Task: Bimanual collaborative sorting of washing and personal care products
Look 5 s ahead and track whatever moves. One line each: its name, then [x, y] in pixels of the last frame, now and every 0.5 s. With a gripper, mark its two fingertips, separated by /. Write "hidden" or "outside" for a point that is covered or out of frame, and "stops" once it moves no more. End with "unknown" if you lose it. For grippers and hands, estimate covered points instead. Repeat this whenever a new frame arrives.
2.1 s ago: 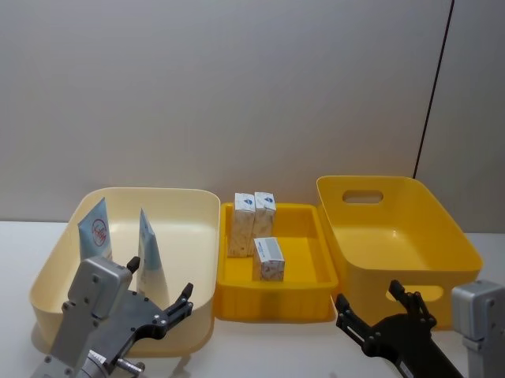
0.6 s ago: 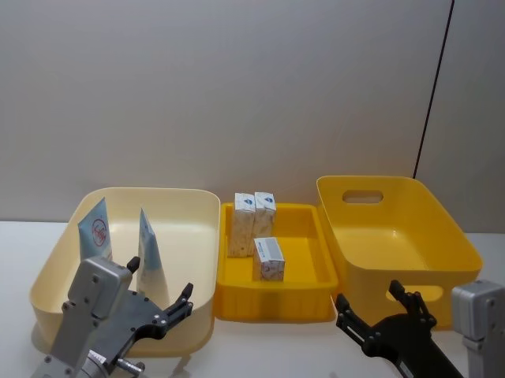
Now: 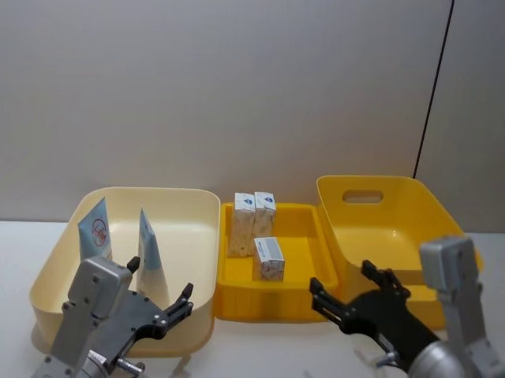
white tissue pack: [268, 268] [268, 268] [268, 268] [268, 268] [268, 268] [268, 268] [267, 267] [265, 267] [264, 263] [268, 225] [307, 172]
robot's right gripper: [313, 282]/[363, 263] [278, 257]/[326, 237] [259, 253]/[306, 234] [254, 259]/[300, 244] [253, 262]/[298, 249] [246, 261]/[291, 247] [252, 257]/[279, 249] [256, 256]/[275, 250] [254, 251]/[274, 244] [252, 212]/[273, 205] [289, 153]/[311, 146]

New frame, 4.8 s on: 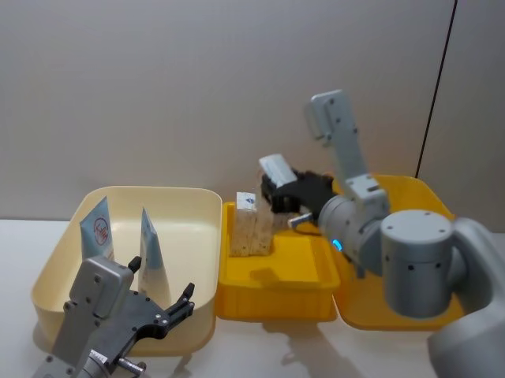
white tissue pack: [276, 193] [354, 141] [395, 161] [400, 211] [389, 273] [376, 264] [368, 258] stops
blue and white cleanser tube: [151, 264] [151, 264] [151, 264] [151, 264] [151, 264] [151, 264] [152, 263] [154, 263] [158, 260] [166, 256] [173, 258]
robot's left gripper: [137, 258]/[188, 284] [137, 258]/[188, 284] [137, 258]/[188, 284] [137, 258]/[188, 285] [137, 258]/[188, 284] [137, 253]/[188, 280] [136, 249]/[184, 273] [132, 244]/[180, 266] [146, 237]/[192, 261] [156, 238]/[197, 261] [168, 244]/[188, 255]
robot's right gripper: [265, 179]/[286, 172] [341, 126]/[365, 119] [402, 136]/[426, 130] [391, 176]/[413, 171] [369, 198]/[410, 188] [363, 205]/[409, 194] stops

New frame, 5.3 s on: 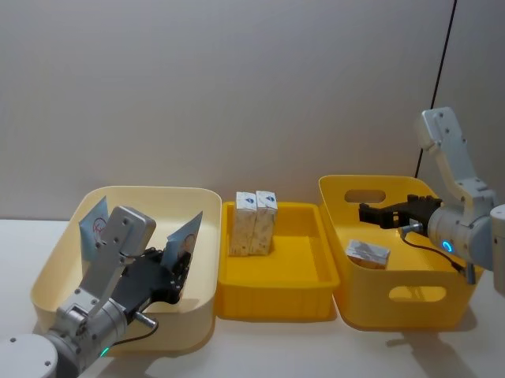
blue and white cleanser tube: [176, 259] [176, 259] [176, 259] [176, 252] [177, 218] [181, 174] [179, 157] [171, 158] [164, 159] [160, 165] [160, 168]
robot's left gripper: [172, 247]/[184, 254] [173, 247]/[184, 254] [173, 247]/[184, 253] [172, 245]/[184, 251] [171, 206]/[183, 213] [175, 153]/[188, 161] [177, 126]/[191, 133] [166, 131]/[180, 137] [154, 144]/[168, 149] [149, 151]/[163, 156] [150, 155]/[164, 159]
robot's right gripper: [362, 208]/[408, 197] [362, 208]/[408, 197] [362, 208]/[408, 196] [362, 208]/[408, 196] [362, 208]/[408, 196] [357, 205]/[402, 192] [331, 201]/[374, 181] [301, 205]/[339, 178] [274, 206]/[309, 173] [233, 220]/[260, 178] [207, 240]/[223, 191]

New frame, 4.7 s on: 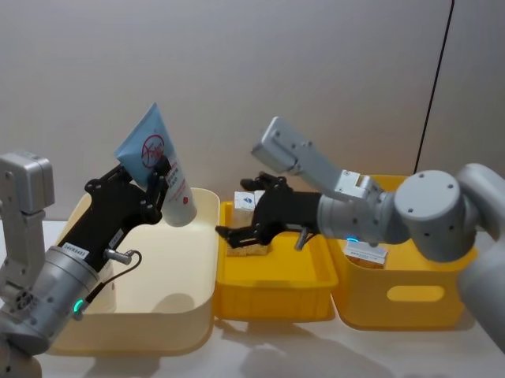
blue and white cleanser tube: [159, 166] [161, 169] [168, 169] [176, 169] [180, 172] [180, 175] [179, 176] [178, 176] [178, 176] [178, 176] [184, 173]
robot's left gripper: [149, 152]/[163, 157] [151, 156]/[164, 160] [156, 157]/[169, 161] [166, 152]/[179, 156] [172, 155]/[185, 159] [171, 160]/[184, 164] [170, 161]/[183, 165] [170, 161]/[183, 165] [170, 162]/[183, 166] [169, 162]/[184, 166] [158, 158]/[197, 168]
robot's right gripper: [220, 230]/[242, 184] [203, 241]/[218, 190] [195, 244]/[209, 193] [186, 250]/[198, 199] [181, 246]/[195, 195] [176, 239]/[193, 191] [175, 229]/[188, 196] stops

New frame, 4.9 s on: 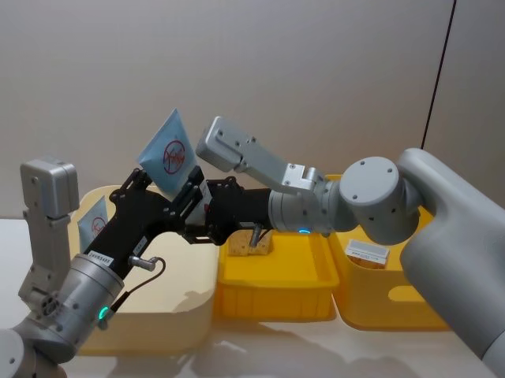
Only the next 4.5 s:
blue and white cleanser tube: [179, 176] [204, 161] [257, 141] [311, 120] [369, 114] [411, 123] [403, 131] [378, 151] [372, 205] [377, 245]
robot's right gripper: [175, 226]/[187, 195] [197, 213]/[212, 184] [244, 191]/[262, 166] [302, 169]/[323, 147] [360, 163]/[385, 144] [407, 175]/[434, 160] [407, 181]/[433, 164] [384, 195]/[406, 177] [367, 210]/[397, 180] [365, 212]/[394, 181]

